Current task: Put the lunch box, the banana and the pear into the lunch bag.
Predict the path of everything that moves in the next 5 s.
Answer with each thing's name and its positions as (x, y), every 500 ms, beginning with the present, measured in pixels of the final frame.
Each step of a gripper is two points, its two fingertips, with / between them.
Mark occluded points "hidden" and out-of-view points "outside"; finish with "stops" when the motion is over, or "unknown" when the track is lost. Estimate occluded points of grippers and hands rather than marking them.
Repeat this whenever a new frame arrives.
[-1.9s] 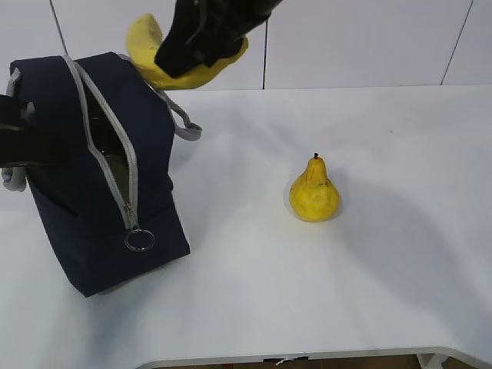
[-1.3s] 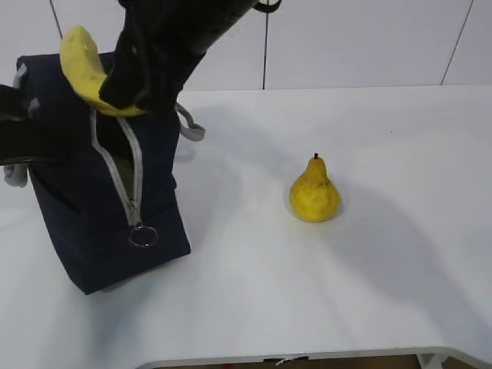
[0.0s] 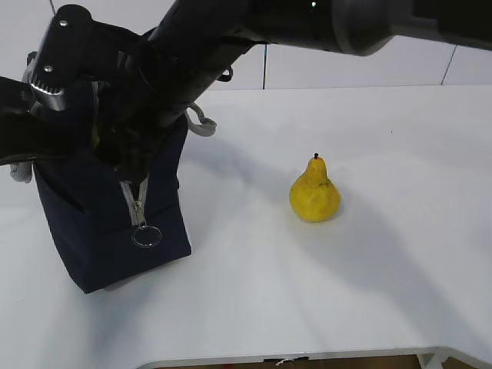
yellow banana: (111, 140) hidden (121, 165) stops
robot's right gripper: (103, 149)/(106, 131) (99, 155)/(104, 132) (100, 150)/(106, 122) (139, 109)/(147, 80) (209, 74)/(229, 52) (289, 54)/(313, 36) (315, 144)/(340, 128) (334, 150)/(359, 139) (305, 158)/(343, 146) (313, 156)/(354, 149) (297, 162)/(335, 155)

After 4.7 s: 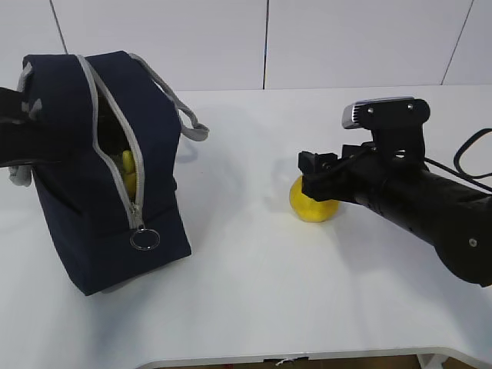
yellow pear: (314, 194) (314, 194) (314, 194) (314, 194) (313, 194) (312, 195) (311, 195) (311, 195) (313, 167) (258, 96) (182, 53)
robot's right gripper: (305, 161)/(345, 153) (293, 161)/(331, 154) (293, 162)/(330, 155) (292, 170)/(329, 162) (296, 168)/(325, 162) (301, 166)/(320, 162) (302, 166)/(319, 163) (304, 165)/(318, 162) (307, 138)/(322, 136) (266, 48)/(283, 40) outside

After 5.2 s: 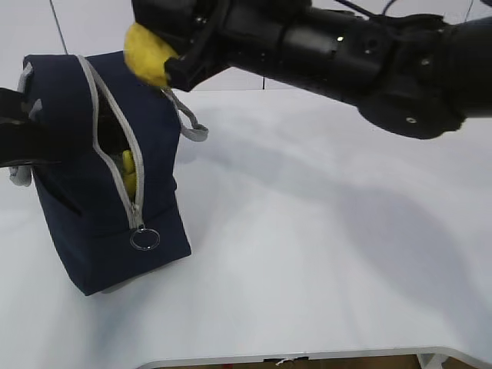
yellow pear: (154, 48) (112, 88) (116, 122) (123, 141) (118, 148) stops
robot's left gripper: (74, 150)/(75, 150) (72, 145)/(73, 145) (71, 142)/(72, 142) (71, 142)/(72, 141) (68, 143)/(69, 143) (66, 139)/(67, 139) (66, 138)/(67, 138) (66, 137)/(67, 137) stops
robot's right gripper: outside (88, 43)/(104, 33) (96, 82)/(111, 74) (80, 80)/(115, 63) (114, 19)/(155, 12) outside outside outside (152, 30)/(194, 28) (140, 77)/(176, 73) (136, 74)/(154, 72)

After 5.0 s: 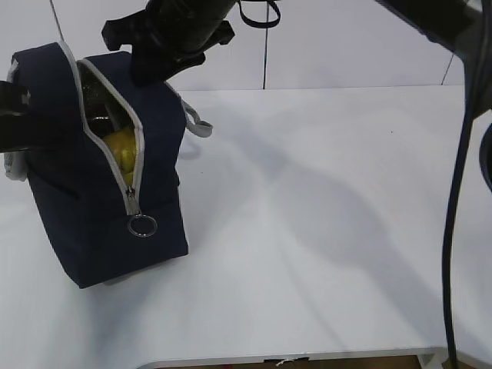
yellow banana: (120, 165) (120, 165) (126, 149) (178, 146) (230, 143) (291, 150) (314, 149) (316, 151) stops
yellow pear: (120, 146) (121, 145) (128, 132) (180, 130) (233, 129) (292, 138) (310, 139) stops
navy zippered lunch bag: (104, 165) (104, 164) (111, 148) (169, 145) (226, 142) (288, 145) (301, 156) stops
robot's left gripper: (65, 134)/(66, 134) (64, 133)/(65, 133) (73, 115)/(74, 114) (155, 92)/(156, 92) (176, 78)/(177, 78) (253, 126)/(254, 126) (286, 152)/(287, 152) (286, 152)/(287, 152) (287, 156)/(288, 156) stops
robot's right gripper: (136, 74)/(155, 72) (147, 73)/(148, 73) (163, 58)/(164, 57) (222, 14)/(224, 14) (273, 12)/(275, 11) (343, 67)/(344, 67) (351, 76)/(352, 76) (353, 83)/(355, 83) (339, 78)/(366, 73) (378, 32)/(412, 25) (369, 84)/(399, 71)

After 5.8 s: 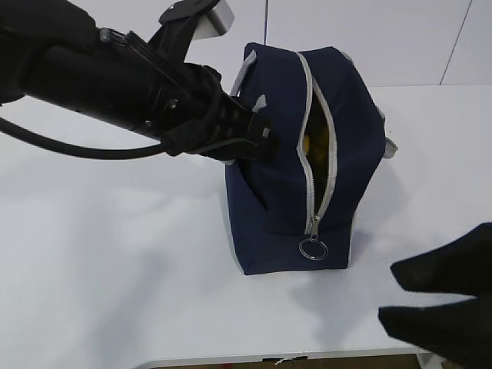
robot's right gripper: (381, 309)/(393, 266) (372, 288)/(386, 247) (357, 276)/(371, 239) (328, 278)/(340, 244) (317, 287)/(328, 255) (323, 267)/(336, 237) (296, 261)/(308, 233) (296, 261)/(305, 238) (297, 257)/(303, 242) (303, 249)/(304, 248) (305, 248)/(306, 247)

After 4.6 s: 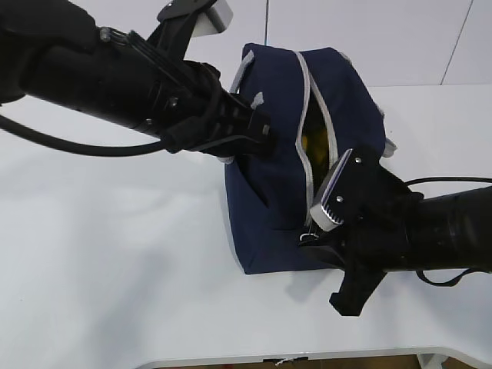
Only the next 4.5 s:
yellow banana: (317, 152) (317, 152) (316, 152) hidden hidden hidden hidden (298, 157) stops
yellow pear: (308, 142) (308, 142) (308, 142) hidden hidden hidden hidden (297, 146) stops
navy zippered lunch bag: (301, 158) (301, 158) (299, 158) (295, 160) (293, 161) stops
robot's left gripper: (286, 153)/(287, 153) (286, 153)/(287, 153) (285, 152)/(288, 153) (268, 138)/(307, 143) (225, 136)/(265, 142) (237, 164)/(280, 176) (237, 179)/(279, 188) (257, 187)/(258, 188) (258, 189)/(259, 189) (253, 192)/(268, 194)
robot's right gripper: (305, 249)/(305, 248) (306, 245)/(307, 244) (307, 239)/(308, 238) (307, 239)/(308, 238) (307, 239)/(308, 238) (307, 239)/(308, 238) (307, 239)/(308, 238) (307, 239)/(308, 238) (307, 240)/(308, 239) (305, 248)/(306, 247)

